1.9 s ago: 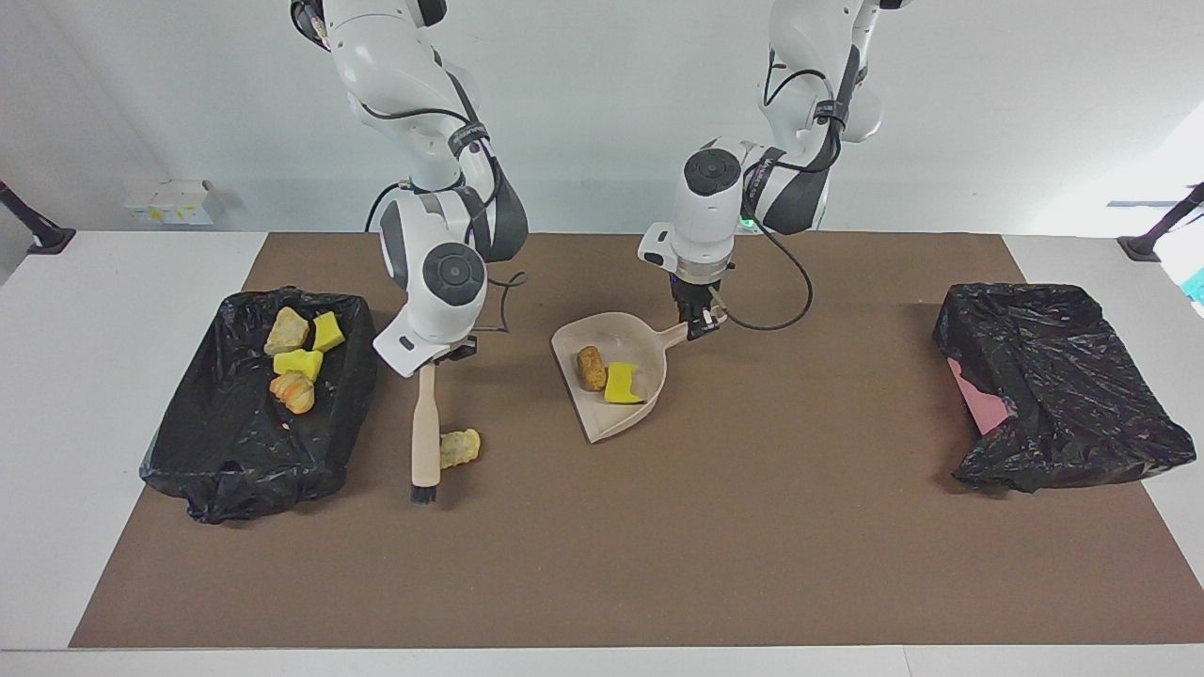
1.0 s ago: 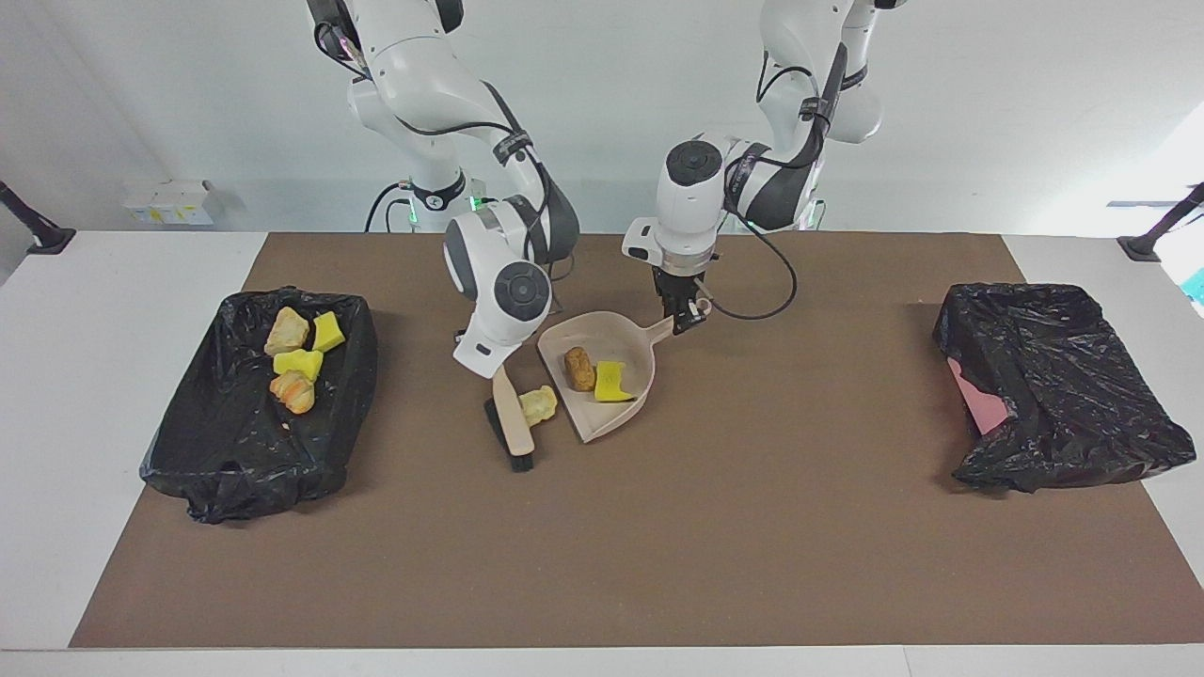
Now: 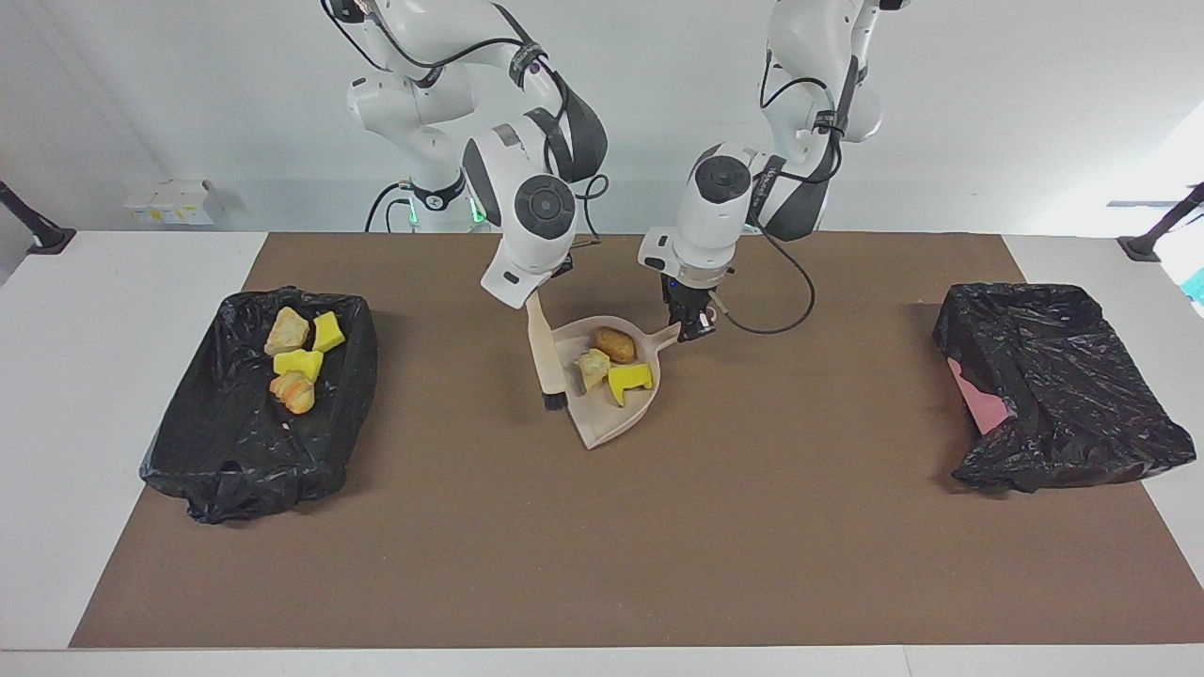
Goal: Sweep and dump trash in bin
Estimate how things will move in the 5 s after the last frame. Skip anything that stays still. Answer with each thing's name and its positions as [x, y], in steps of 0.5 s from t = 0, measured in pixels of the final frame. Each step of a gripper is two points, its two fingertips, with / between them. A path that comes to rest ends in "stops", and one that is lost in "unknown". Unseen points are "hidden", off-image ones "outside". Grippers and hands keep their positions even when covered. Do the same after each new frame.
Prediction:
beige hand brush: [542, 340] [557, 320] [591, 290] [615, 271] stops
beige dustpan: [613, 376] [663, 384] [731, 385] [856, 371] [1013, 341] [1058, 329] [1115, 326] [1152, 324] [1142, 311] [1137, 296] [1084, 299]
pale yellow food piece: [593, 367] [647, 376] [712, 376] [830, 360] [983, 334] [1024, 326] [1017, 349] stops
brown bread piece: [613, 344] [671, 352] [739, 353] [862, 341] [1014, 306] [1056, 296] [1036, 317] [1017, 330] stops
yellow sponge piece: [630, 380] [686, 392] [754, 397] [879, 384] [1041, 349] [1086, 337] [1092, 357] [1086, 384] [1096, 389] stops
robot's left gripper: [675, 328]/[683, 341] [754, 352]/[763, 367] [855, 344]/[864, 361] [987, 323]/[998, 340] [1109, 283]/[1124, 298] [1191, 261]/outside outside outside outside outside [1095, 222]/[1116, 236]
robot's right gripper: [519, 282]/[534, 280] [542, 262]/[556, 261] [595, 228]/[608, 228] [609, 225]/[621, 225] [612, 226]/[624, 226] [608, 228]/[628, 228] [592, 267]/[633, 270] [512, 309]/[565, 318] [404, 257]/[464, 265] [338, 201]/[406, 207] [326, 204]/[396, 207]

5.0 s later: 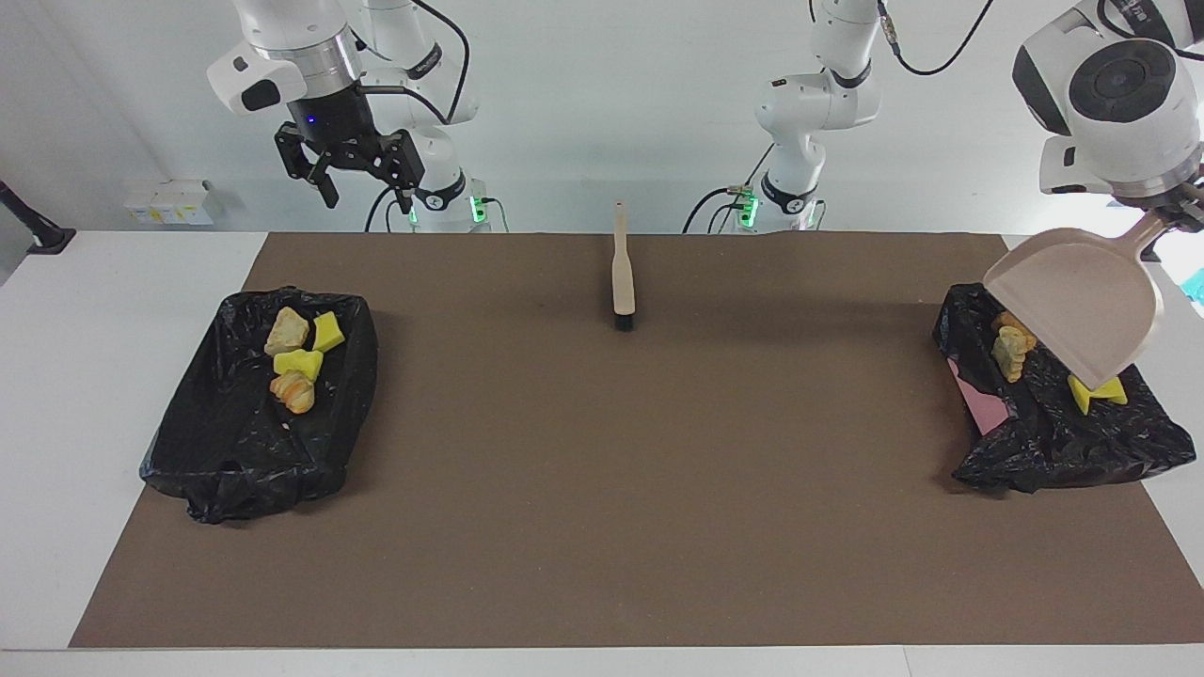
beige dustpan: [1080, 299] [887, 331] [801, 338] [727, 357] [629, 385] [623, 394] [613, 411] stops
robot's left gripper: [1088, 224]/[1108, 238] [945, 243]/[965, 255] [814, 254]/[833, 263] [700, 277]/[719, 283] [623, 324]/[641, 327] [607, 336]/[640, 339] [667, 367]/[720, 365] [761, 384]/[819, 386] [857, 361]/[920, 365] [928, 318]/[992, 320] [935, 260]/[998, 261]
robot's right gripper: [324, 205]/[394, 207] [308, 207]/[378, 209] [295, 205]/[364, 209] stops

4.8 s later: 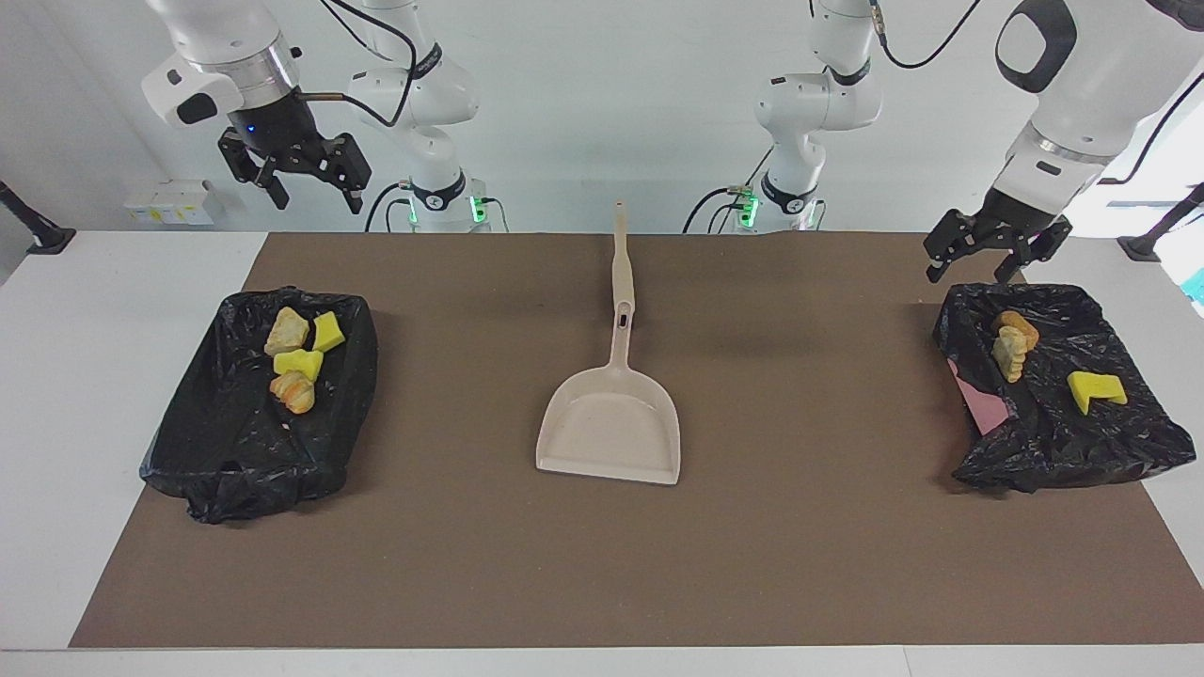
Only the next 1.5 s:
robot's left gripper: [936, 279]/[1000, 279] [929, 237]/[992, 238] [941, 226]/[1007, 225] [941, 235]/[1007, 234]

